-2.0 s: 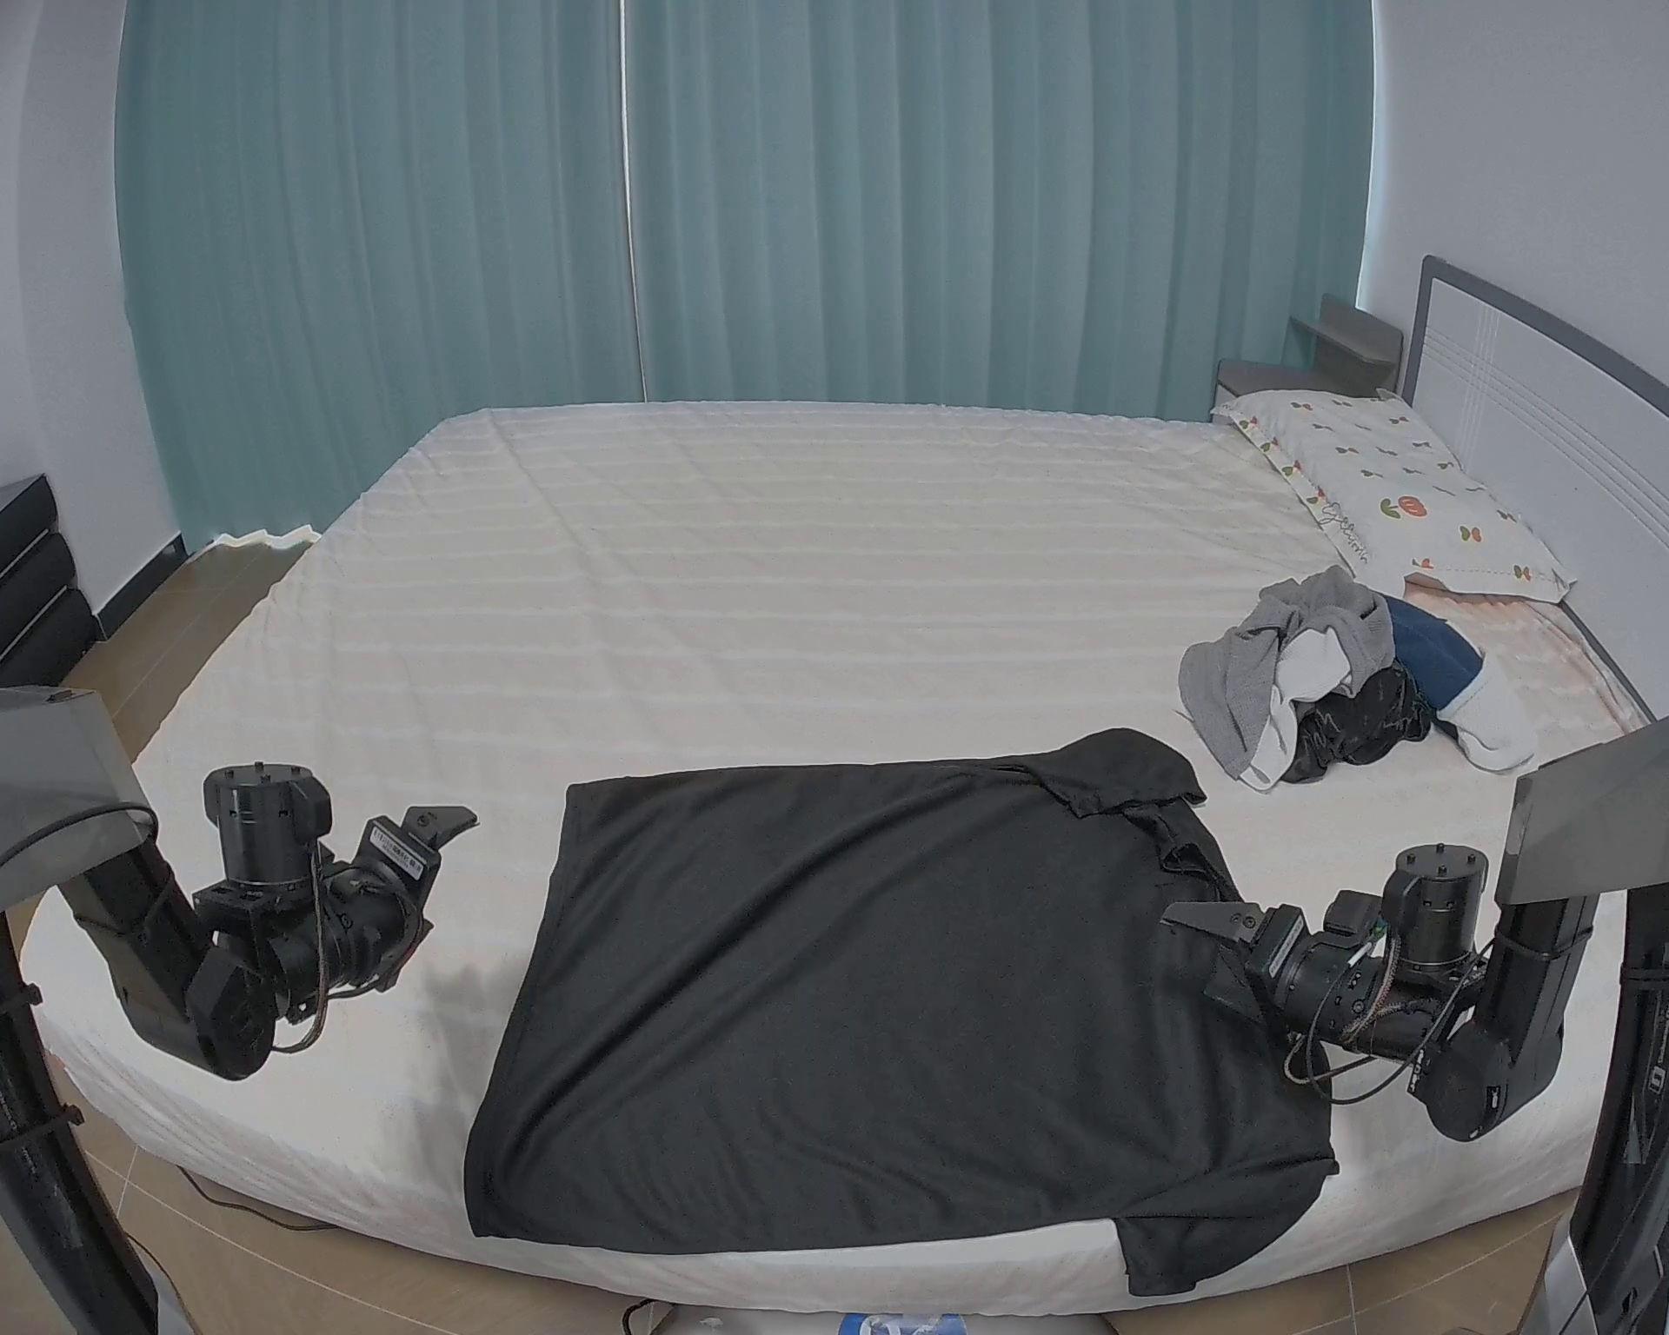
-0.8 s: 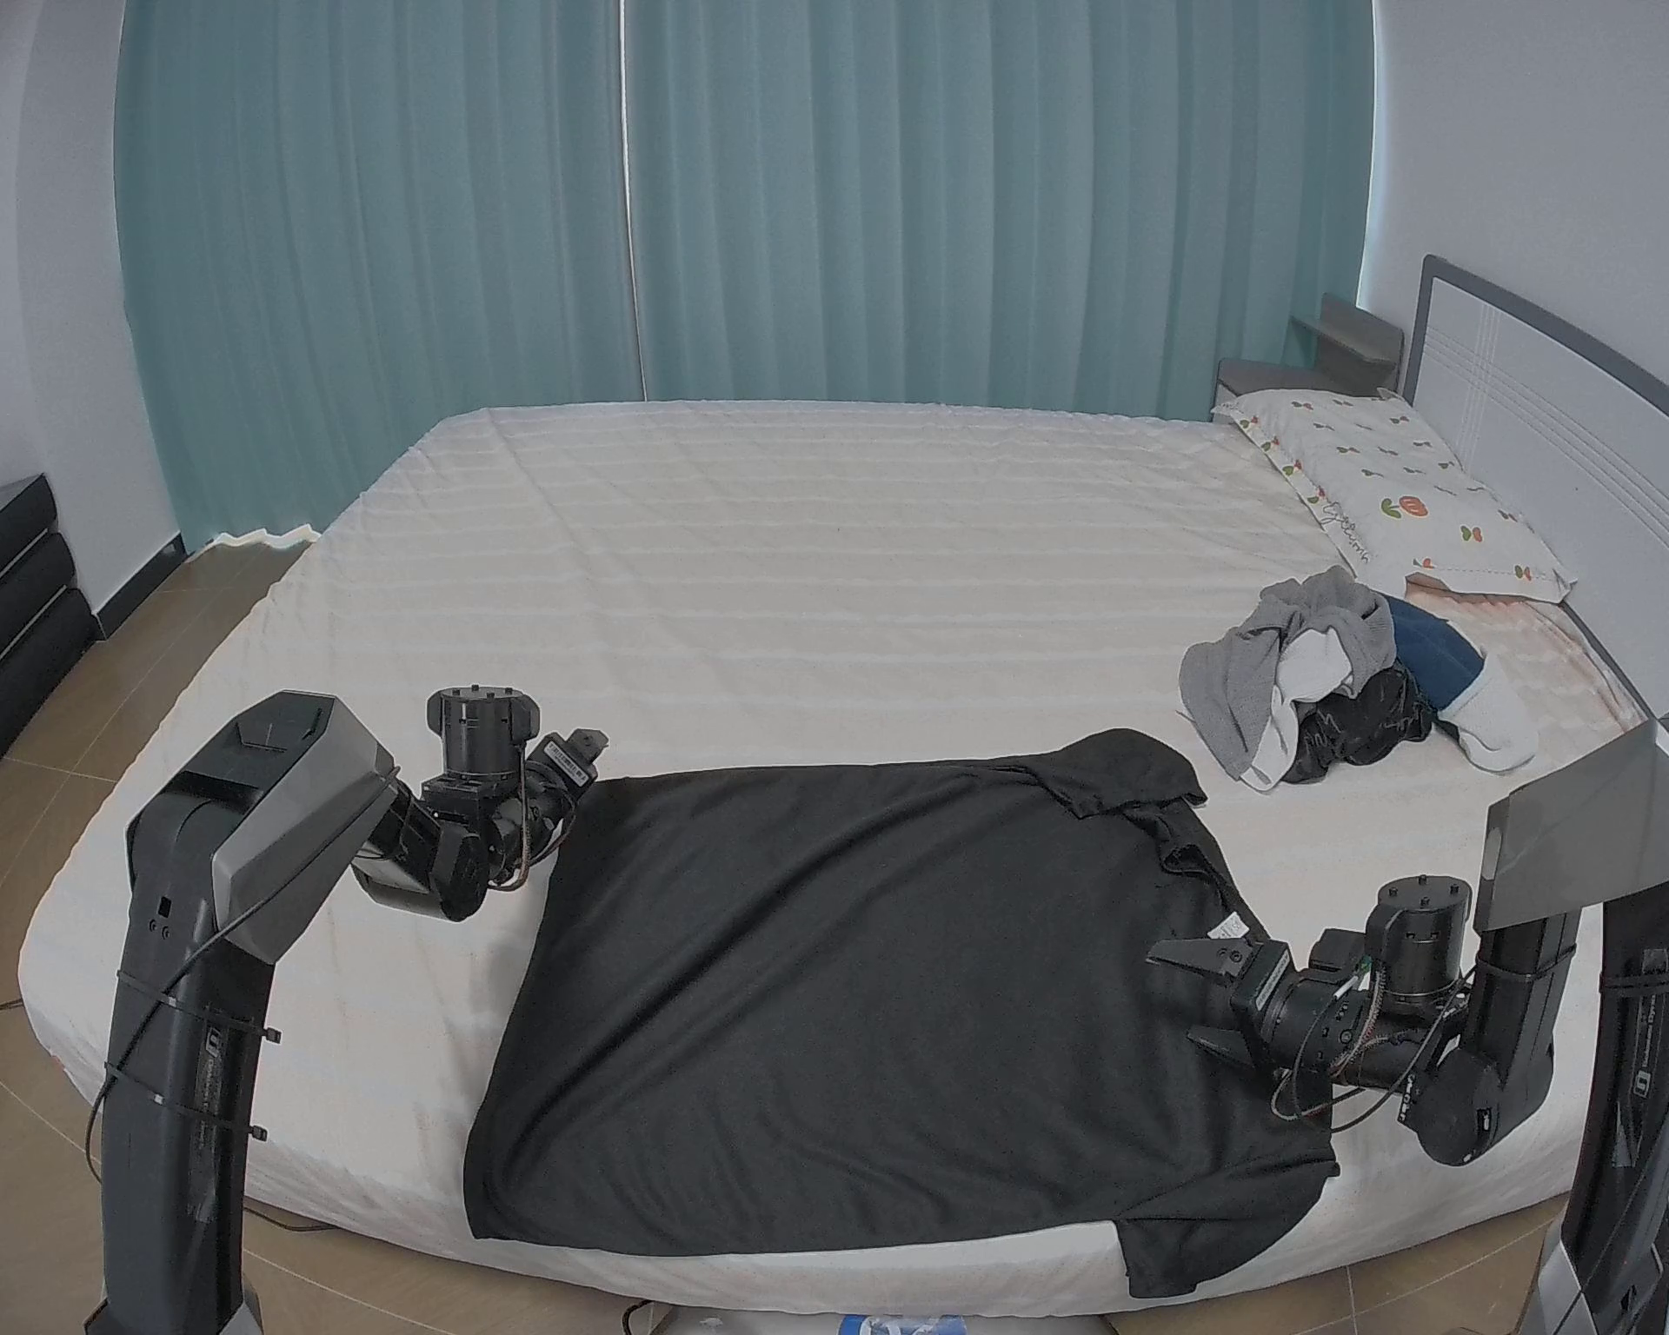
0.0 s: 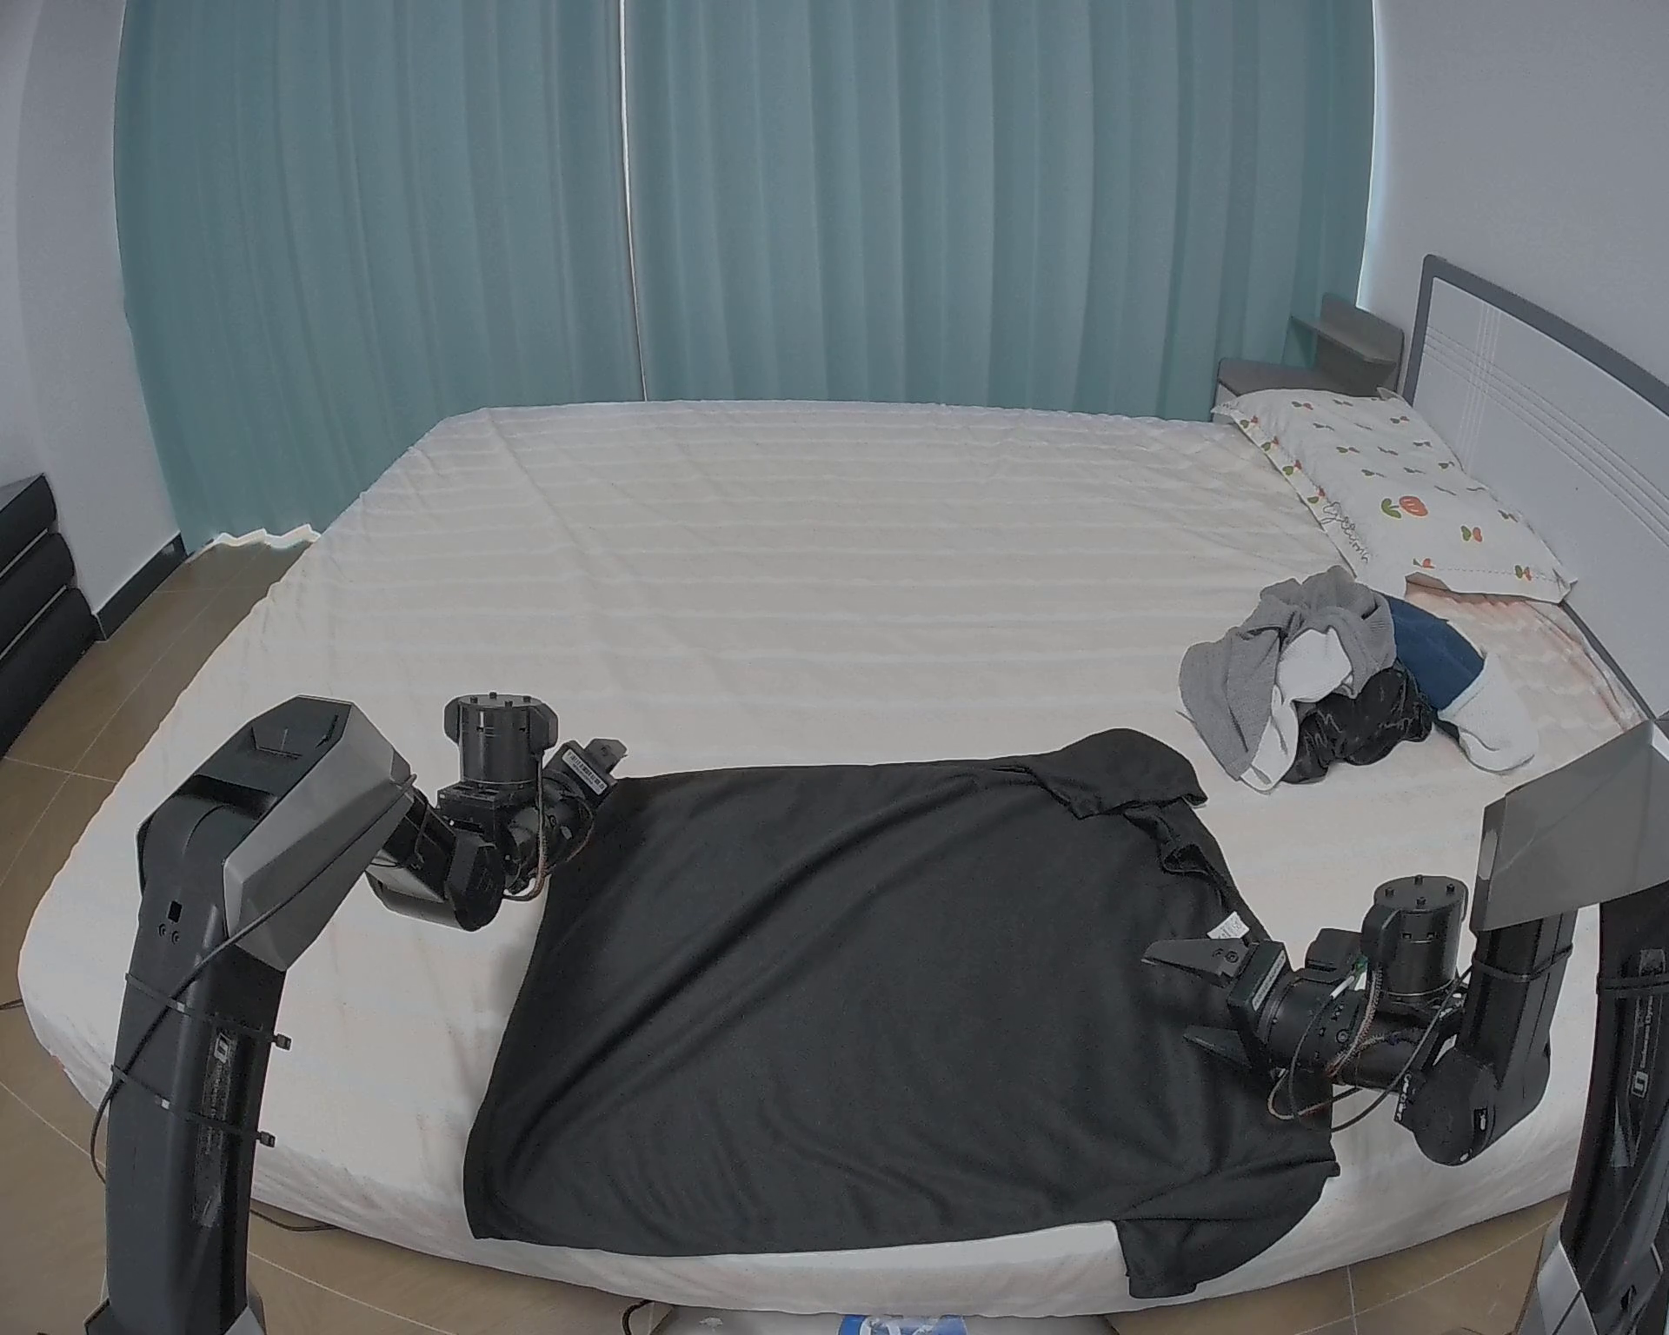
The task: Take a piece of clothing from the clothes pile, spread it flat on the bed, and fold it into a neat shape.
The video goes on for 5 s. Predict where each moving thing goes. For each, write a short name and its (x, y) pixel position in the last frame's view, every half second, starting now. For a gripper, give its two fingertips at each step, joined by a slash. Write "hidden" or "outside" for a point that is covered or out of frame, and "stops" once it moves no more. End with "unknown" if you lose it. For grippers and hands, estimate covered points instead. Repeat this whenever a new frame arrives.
robot's left gripper: (562, 818)/(619, 752) (563, 752)/(566, 748) (545, 727)/(548, 722) (533, 723)/(536, 719) (535, 740)/(542, 730) (482, 785)/(526, 700) (485, 860)/(524, 760) (484, 903)/(517, 795) (495, 933)/(529, 828) (500, 940)/(535, 836) (502, 942)/(537, 839)
robot's right gripper: (1155, 942)/(1191, 1020) (1154, 943)/(1192, 1021) (1151, 945)/(1188, 1022) (1150, 944)/(1188, 1021) (1150, 942)/(1187, 1019) (1152, 941)/(1189, 1018) (1161, 916)/(1194, 997) (1209, 807)/(1236, 901) (1188, 800)/(1242, 871) (1146, 802)/(1199, 876) (1107, 796)/(1162, 868)

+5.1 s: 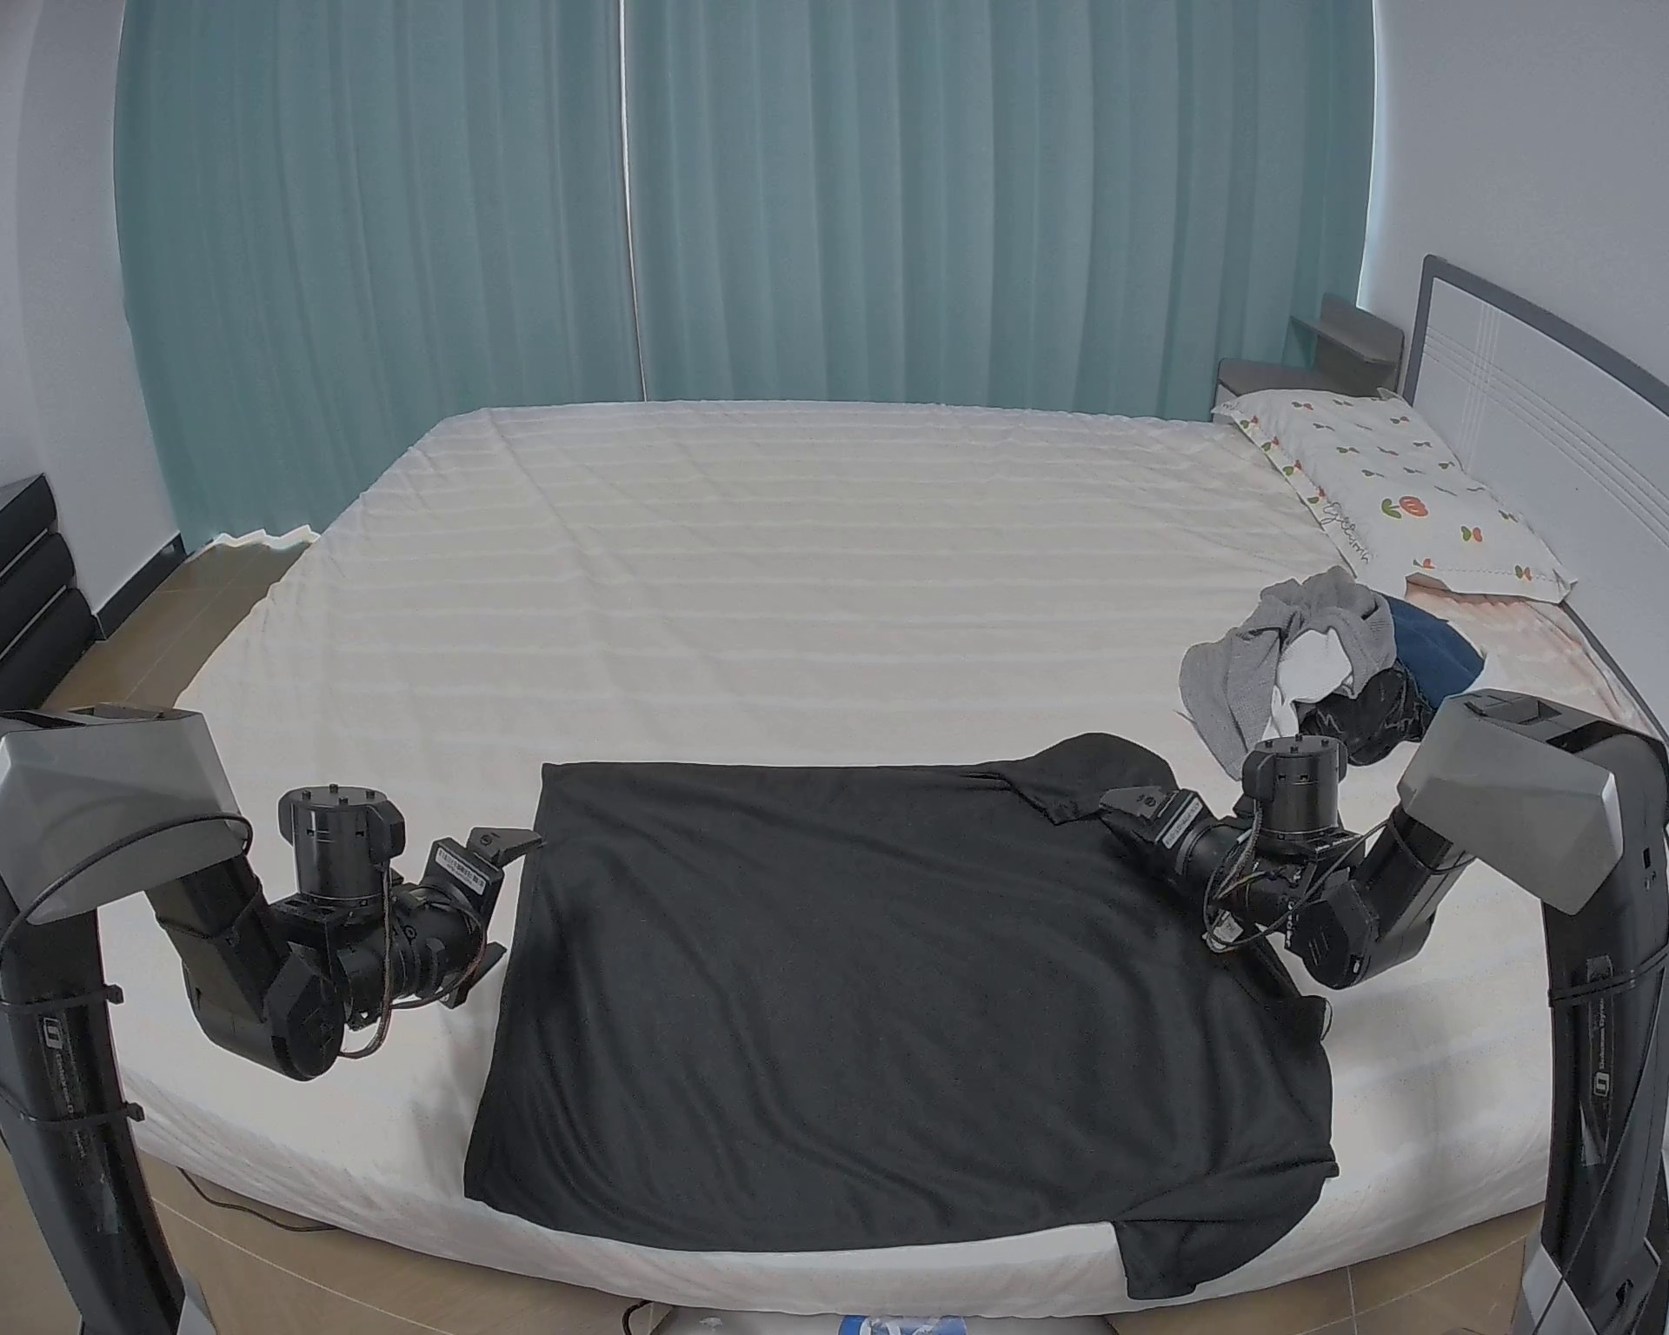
robot's right gripper: (1125, 785)/(1179, 857) (1191, 756)/(1233, 834) (1244, 734)/(1279, 813) (1237, 759)/(1264, 834) (1211, 772)/(1244, 848) (1102, 762)/(1157, 841) (1089, 742)/(1145, 818) (1118, 733)/(1122, 738) (1115, 643)/(1119, 647) (1054, 633)/(1119, 692) (1035, 674)/(1108, 724)

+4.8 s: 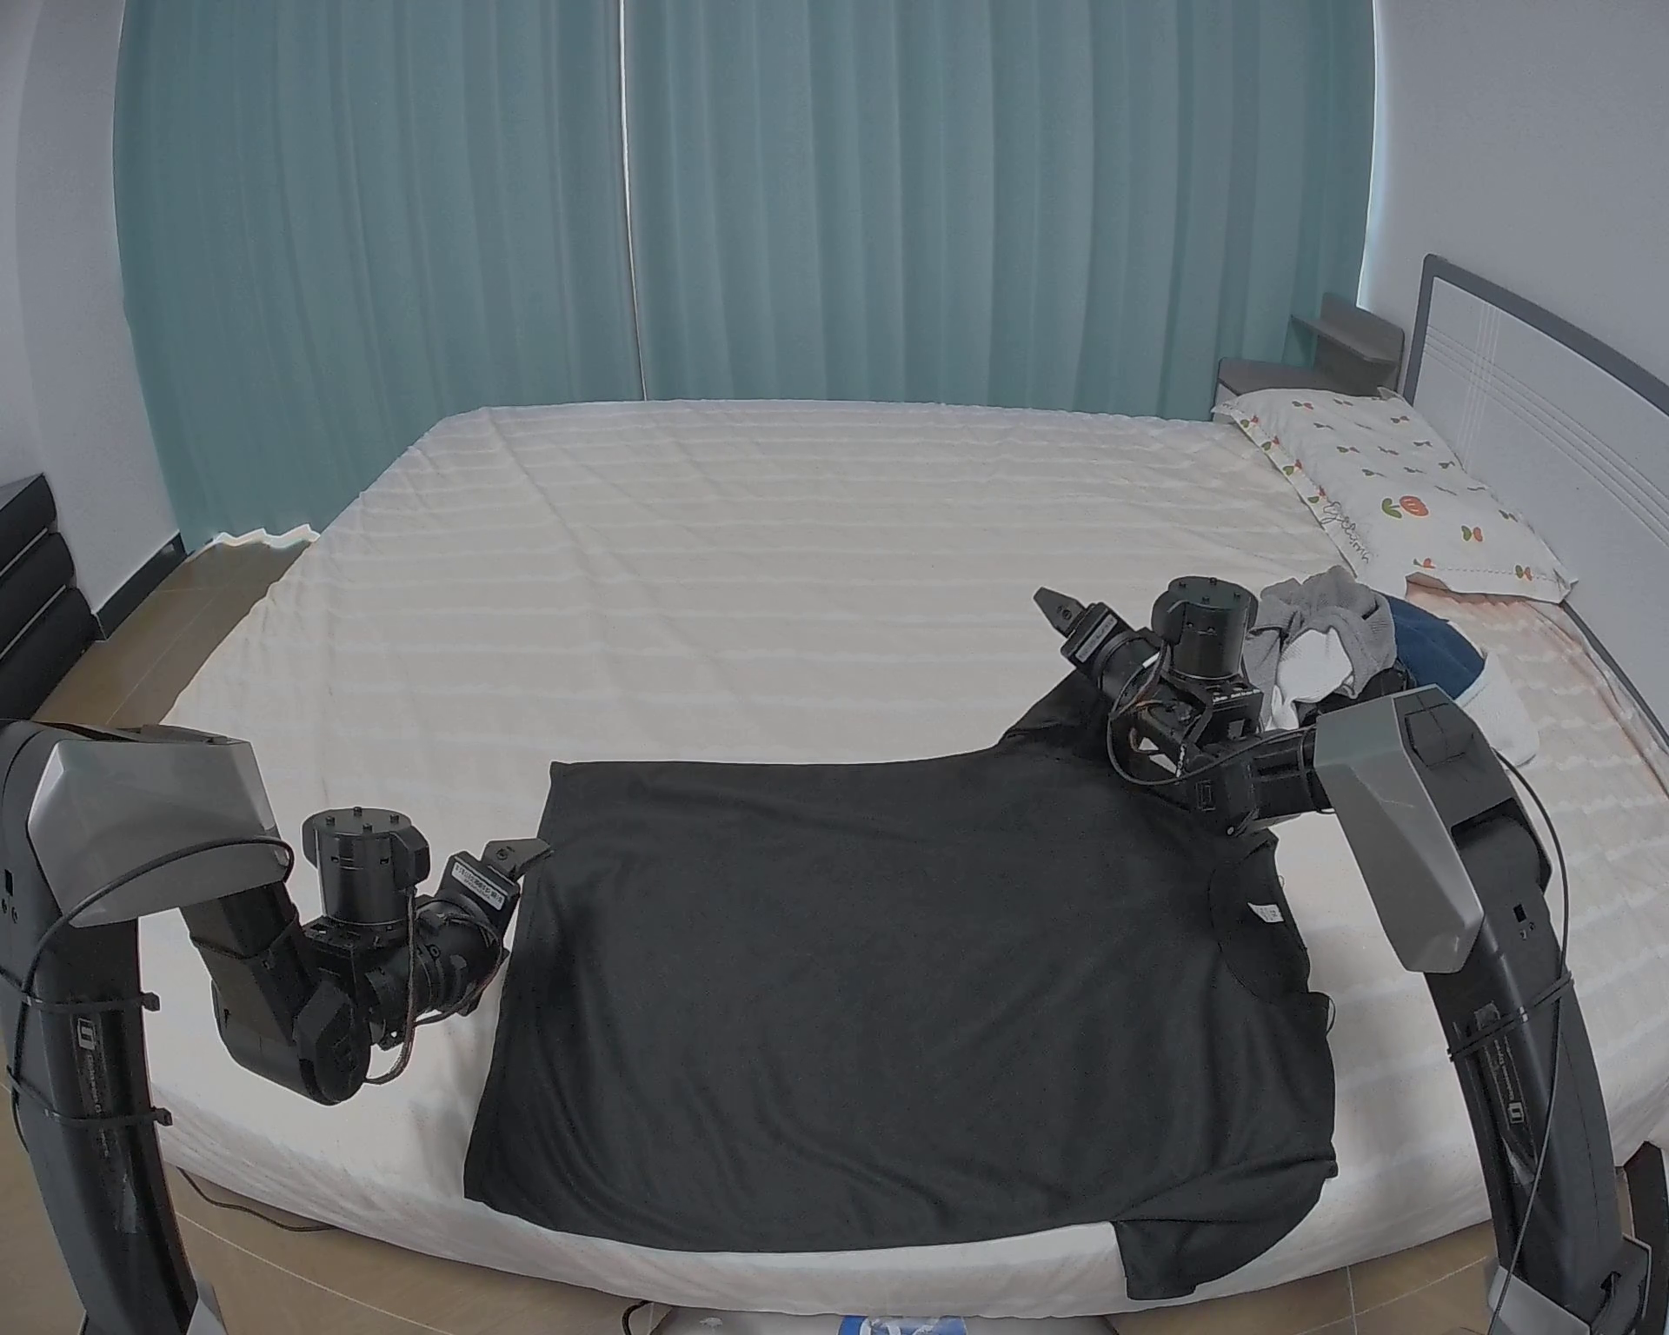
robot's right gripper: (1049, 595)/(1115, 653) (1044, 707)/(1120, 756) (1114, 683)/(1187, 737) (1138, 731)/(1212, 775) (1096, 726)/(1167, 779) (1088, 723)/(1159, 773) (1119, 704)/(1185, 754) (1163, 666)/(1226, 720) (1169, 702)/(1233, 753) (1175, 723)/(1240, 770) (1210, 759)/(1214, 761)

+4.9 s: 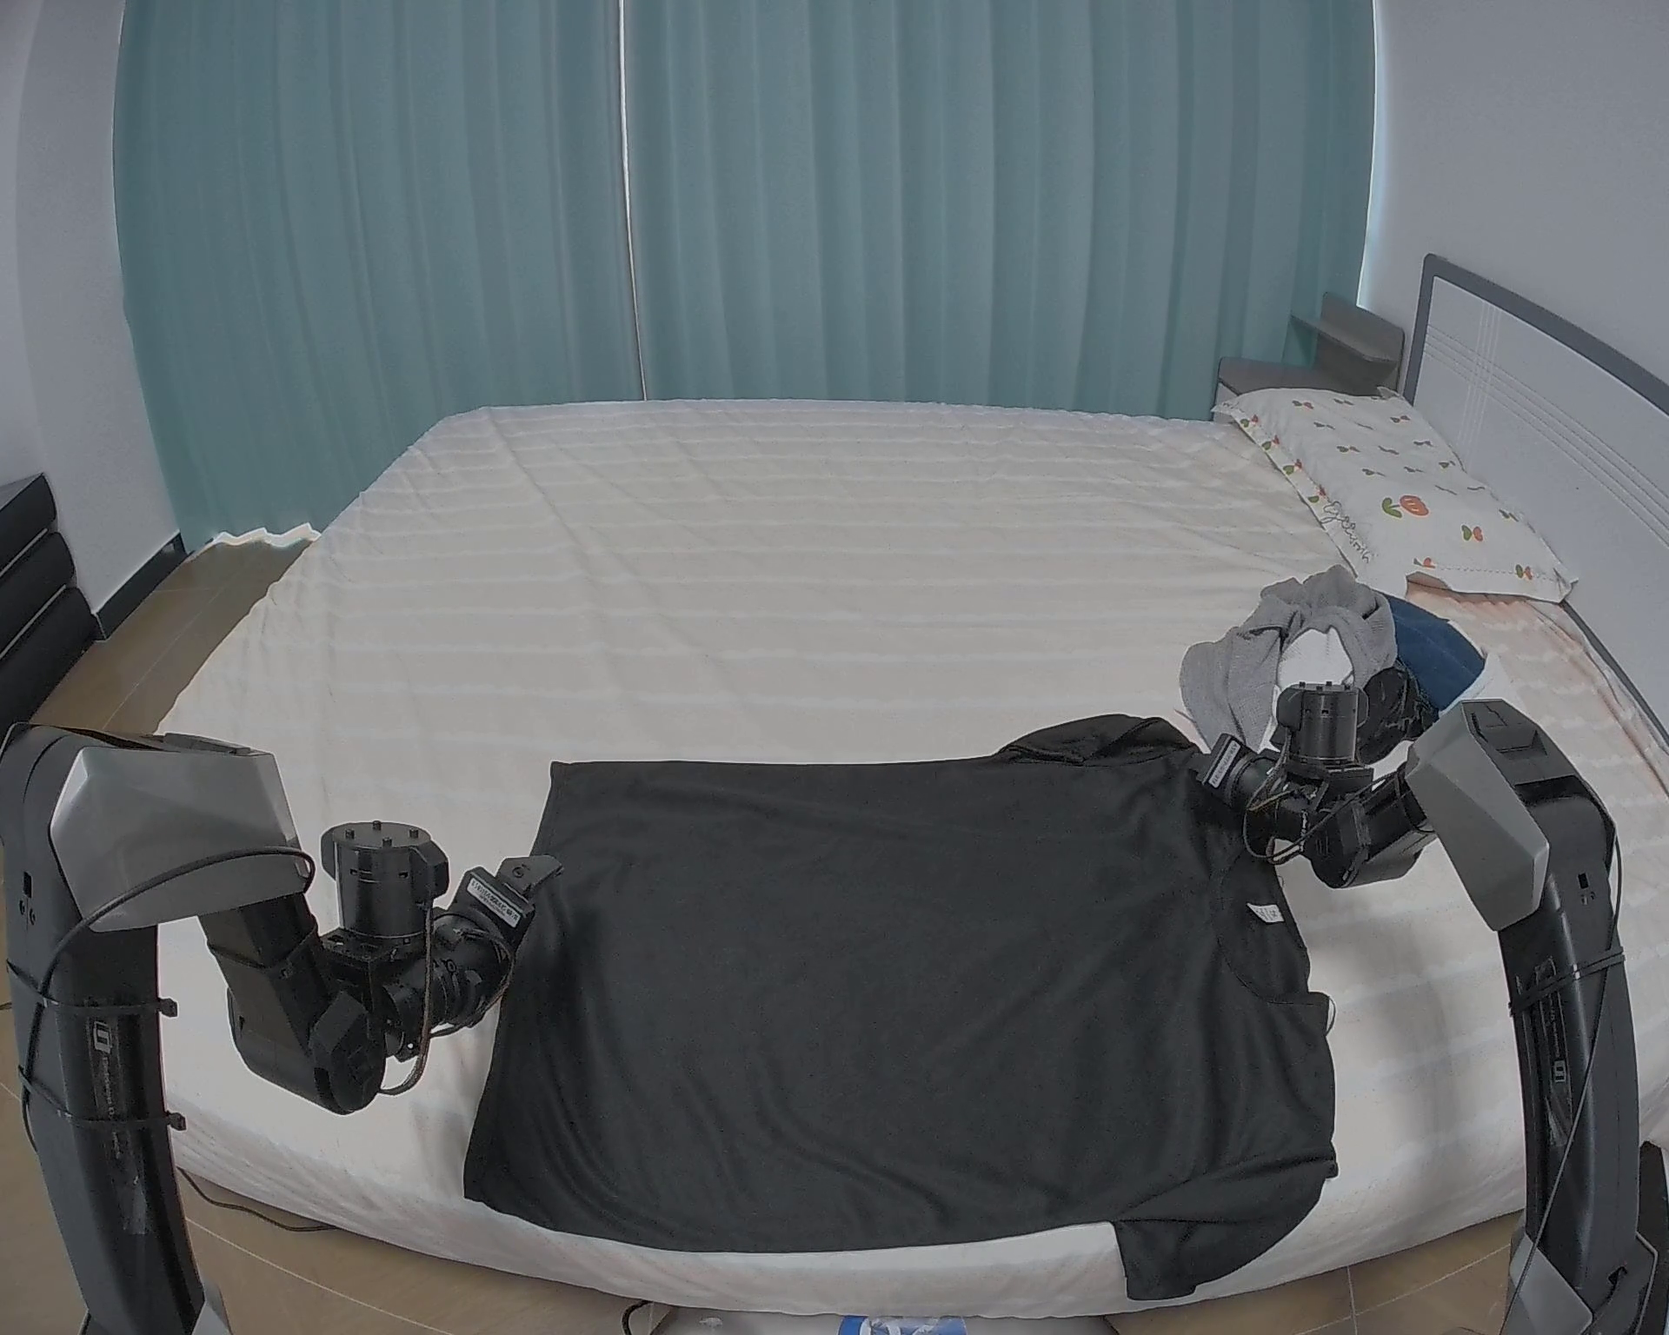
black t-shirt: (907, 999) (910, 996) (908, 966) (907, 937) (905, 907) (891, 905) (877, 902) (863, 900) stops
robot's left gripper: (507, 958)/(555, 865) (507, 958)/(555, 865) (508, 958)/(556, 866) (504, 956)/(551, 864) (480, 931)/(526, 831) (515, 1008)/(561, 906) (480, 1016)/(535, 923) (444, 1088)/(522, 1025) (451, 1060)/(520, 1000) (468, 1026)/(472, 1020) (462, 990)/(465, 983)
robot's right gripper: (1202, 755)/(1218, 766) (1220, 741)/(1224, 744) (1198, 718)/(1258, 773) (1207, 791)/(1268, 858) (1221, 891)/(1271, 964) (1210, 972)/(1249, 1035) (1200, 1019)/(1242, 1081) (1192, 1031)/(1237, 1089) (1188, 1047)/(1237, 1098) (1192, 1044)/(1242, 1097) (1192, 999)/(1241, 1055)

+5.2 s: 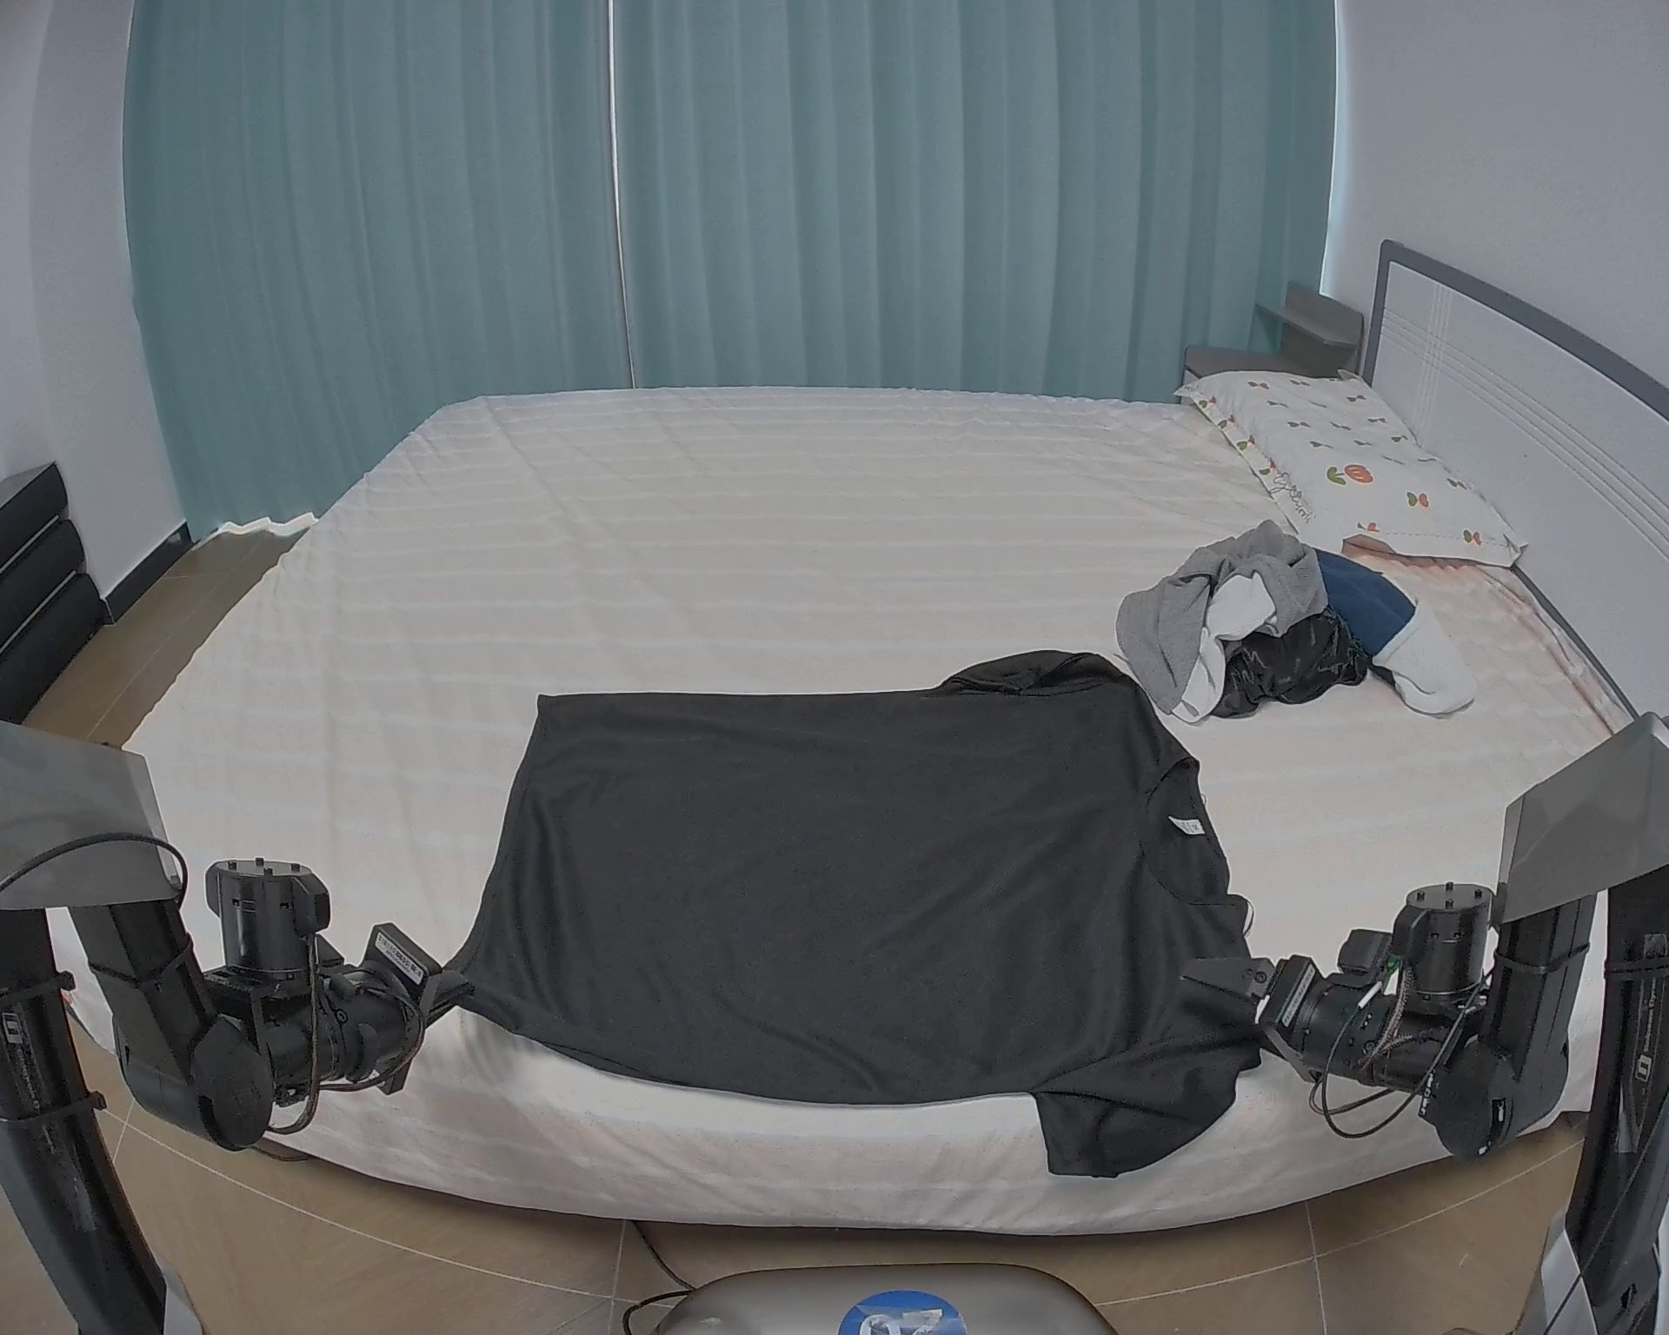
robot's left gripper: (461, 987)/(464, 980) (458, 980)/(461, 974) (432, 937)/(433, 930) (433, 938)/(434, 930) (434, 938)/(436, 931) (434, 939)/(436, 932) (434, 938)/(436, 930) (436, 940)/(437, 933) (421, 967)/(424, 961) (412, 1005)/(416, 1000) (402, 1042)/(408, 1038)
robot's right gripper: (1190, 955)/(1240, 1012) (1217, 926)/(1219, 930) (1225, 884)/(1227, 888) (1218, 861)/(1253, 933) (1216, 936)/(1259, 998) (1143, 985)/(1196, 1036) (1140, 979)/(1178, 1015) (1197, 1006)/(1200, 1009) (1240, 1022)/(1243, 1024) (1260, 1047)/(1264, 1049) (1268, 1077)/(1272, 1078)

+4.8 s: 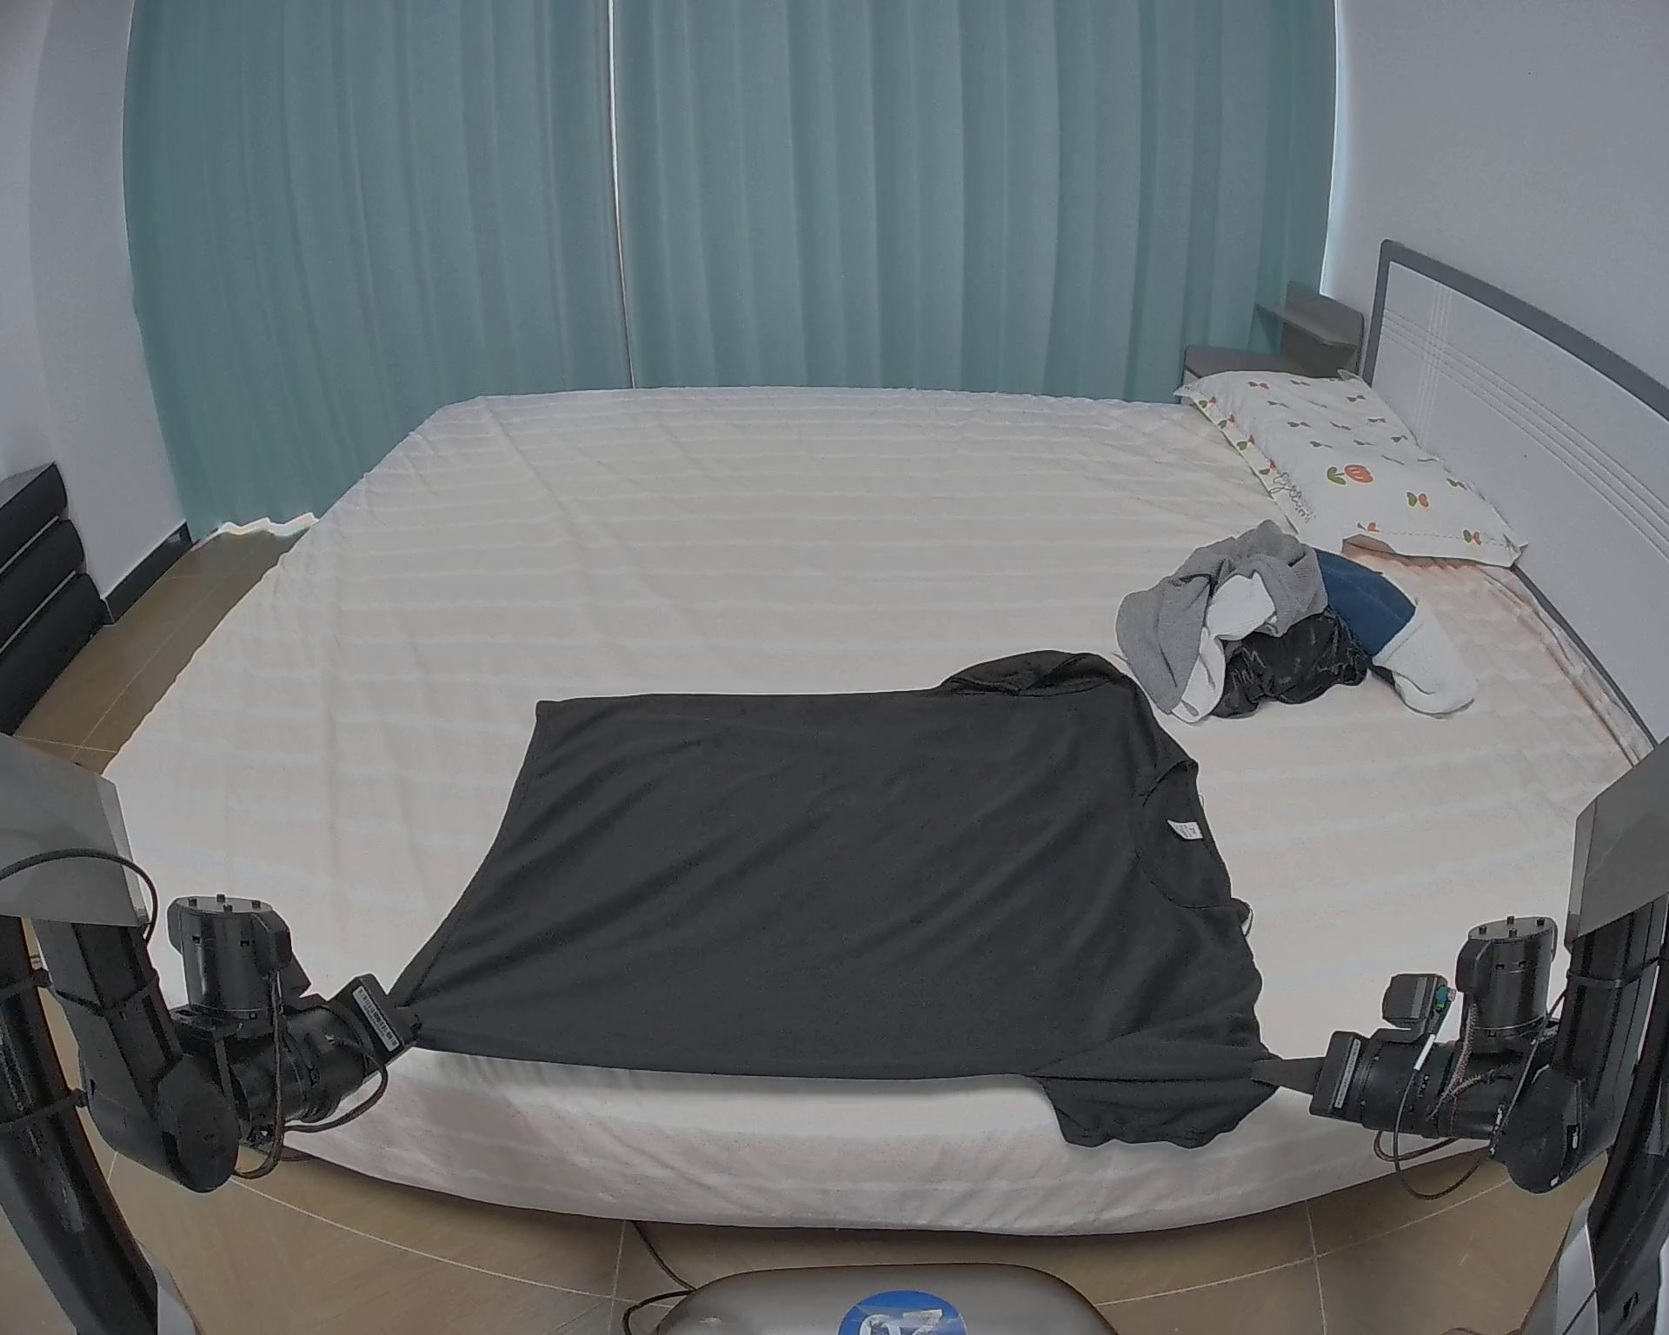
black t-shirt: (853, 892) (849, 916) (845, 944) (840, 988) (842, 975) (844, 946) (847, 916) stops
robot's left gripper: (403, 1022)/(408, 1018) (393, 1069)/(400, 1067) (383, 1098)/(390, 1097) (378, 1176)/(385, 1176) (377, 1132)/(383, 1131) (376, 984)/(380, 979) (390, 940)/(393, 934) (422, 943)/(426, 936) (436, 936)/(439, 930) stops
robot's right gripper: (1262, 1059)/(1265, 1060) (1276, 1108)/(1279, 1108) (1281, 1140)/(1286, 1139) (1292, 1173)/(1296, 1171) (1301, 1149)/(1305, 1147) (1299, 991)/(1303, 992) (1266, 919)/(1270, 919) (1231, 898)/(1235, 899) (1198, 895)/(1202, 896) (1193, 887)/(1197, 889) (1186, 886)/(1190, 888)

